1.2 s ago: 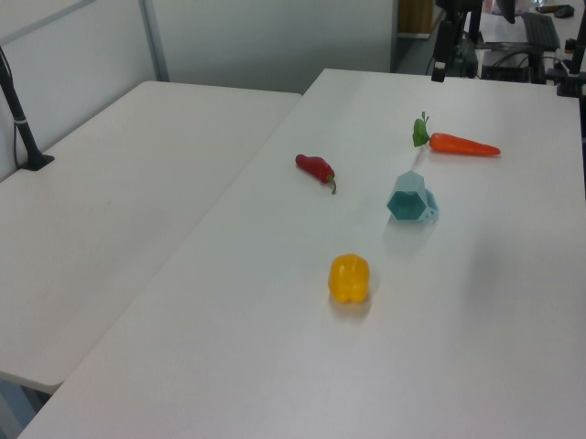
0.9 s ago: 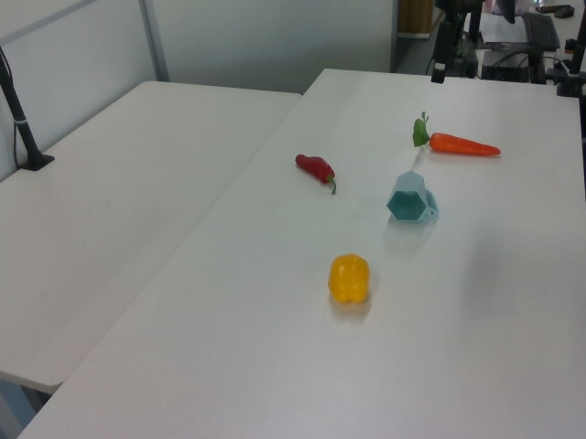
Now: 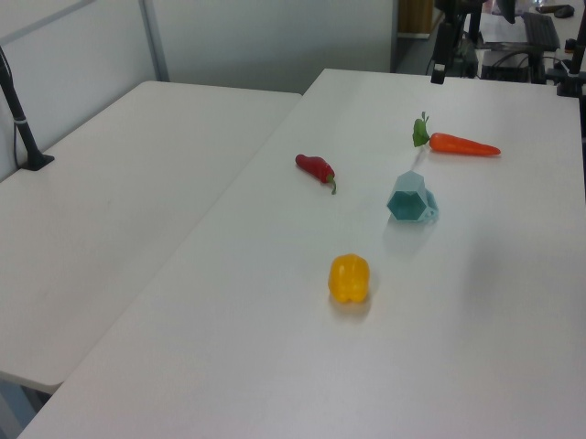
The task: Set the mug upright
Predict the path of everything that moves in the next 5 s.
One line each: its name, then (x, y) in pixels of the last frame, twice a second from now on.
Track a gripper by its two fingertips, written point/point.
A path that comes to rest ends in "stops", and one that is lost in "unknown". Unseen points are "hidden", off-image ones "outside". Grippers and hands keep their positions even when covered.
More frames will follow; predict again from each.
light blue hexagonal mug: (411, 198) (411, 198) (411, 198) (411, 198) (411, 198) (411, 198) (411, 198) (411, 198) (410, 194) (416, 184) (423, 177)
gripper: (444, 68)/(436, 83) (444, 69)/(436, 84) (437, 82)/(431, 100) (419, 114)/(405, 145) (405, 154)/(391, 189) (404, 176)/(395, 213) (404, 174)/(399, 212) (410, 169)/(407, 206) (408, 173)/(407, 185) (415, 171)/(415, 175) (428, 166)/(428, 169)

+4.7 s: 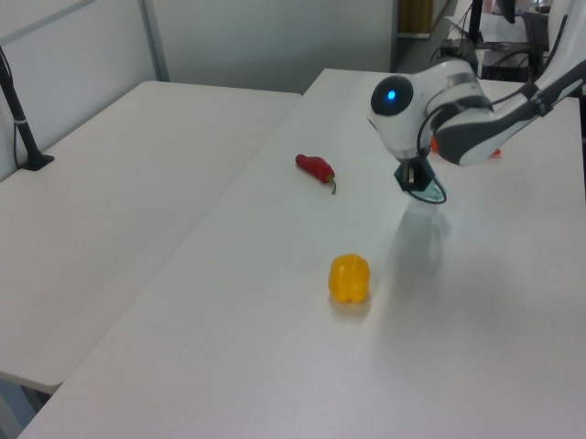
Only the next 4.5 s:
light blue hexagonal mug: (419, 179) (425, 176) (427, 167) (422, 169) (414, 182) (412, 185) stops
gripper: (419, 168)/(419, 171) (429, 169)/(430, 172) (423, 166)/(424, 168) (412, 167)/(412, 168) (407, 183)/(407, 184) (404, 184)/(406, 191) (400, 145)/(402, 163) (428, 76)/(421, 90) (475, 41)/(458, 52) (442, 45)/(429, 56)

